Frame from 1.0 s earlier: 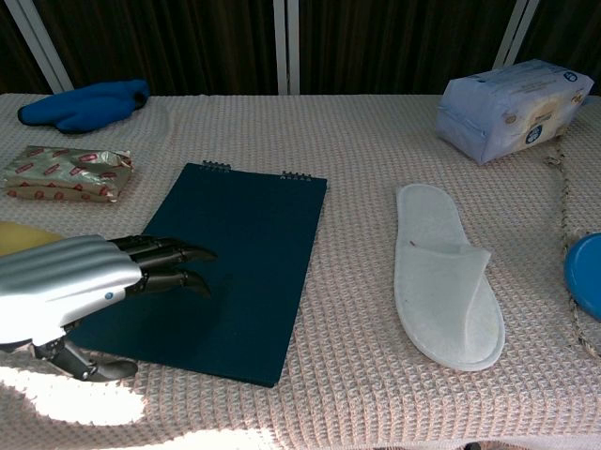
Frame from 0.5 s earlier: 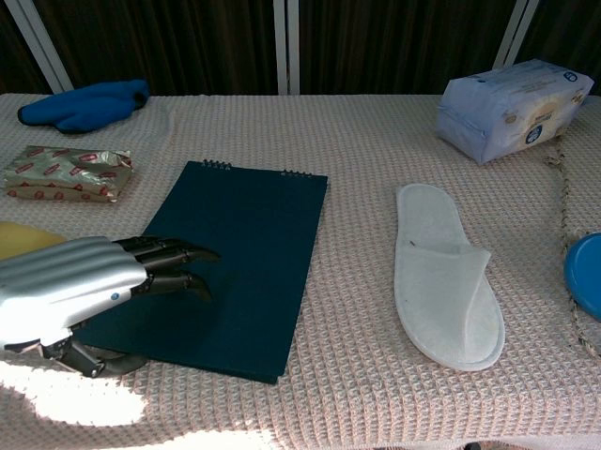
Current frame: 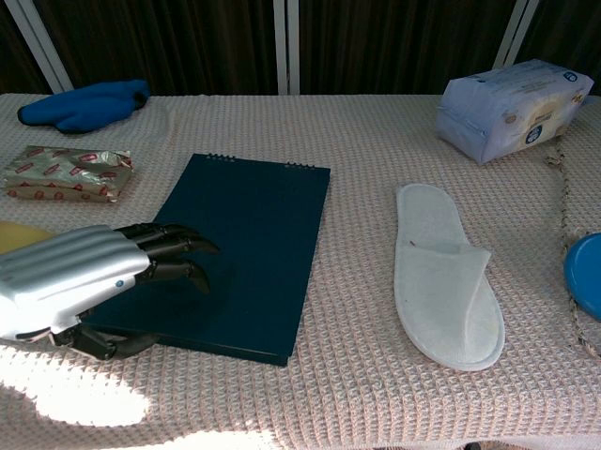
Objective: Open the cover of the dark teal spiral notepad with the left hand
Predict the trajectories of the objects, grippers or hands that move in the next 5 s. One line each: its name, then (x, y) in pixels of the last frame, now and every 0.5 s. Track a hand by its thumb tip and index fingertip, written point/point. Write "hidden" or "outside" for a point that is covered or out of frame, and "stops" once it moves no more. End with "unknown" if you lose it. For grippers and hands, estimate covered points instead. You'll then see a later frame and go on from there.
dark teal spiral notepad: (221, 257) (227, 242) (233, 233) (243, 221) (254, 205) (257, 201) (242, 225) (195, 277) (173, 297) (192, 260) (199, 239)
silver and black robot hand: (157, 337)/(208, 292) (157, 310)/(198, 271) (163, 292)/(194, 259) (191, 275)/(212, 239) (216, 243)/(228, 215) (211, 213)/(217, 205) (187, 227)/(193, 223) (108, 259)/(118, 255) (119, 206)/(125, 200) (228, 96)/(226, 86) (260, 25)/(262, 15)

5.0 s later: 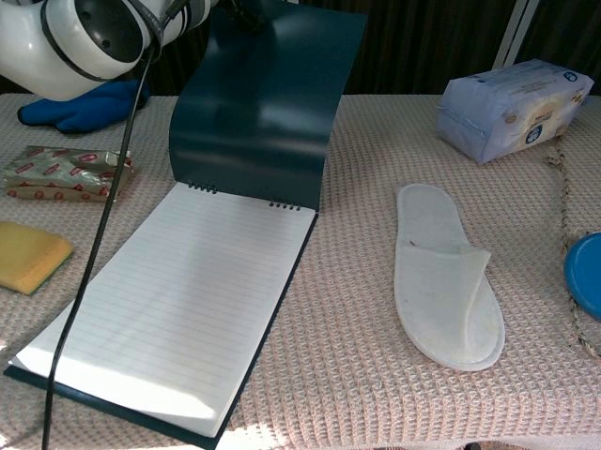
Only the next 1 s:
dark teal spiral notepad: (199, 239) (196, 264) (196, 264)
silver and black robot hand: (260, 25)/(262, 15) (269, 5)/(286, 0) (214, 82)/(239, 0)

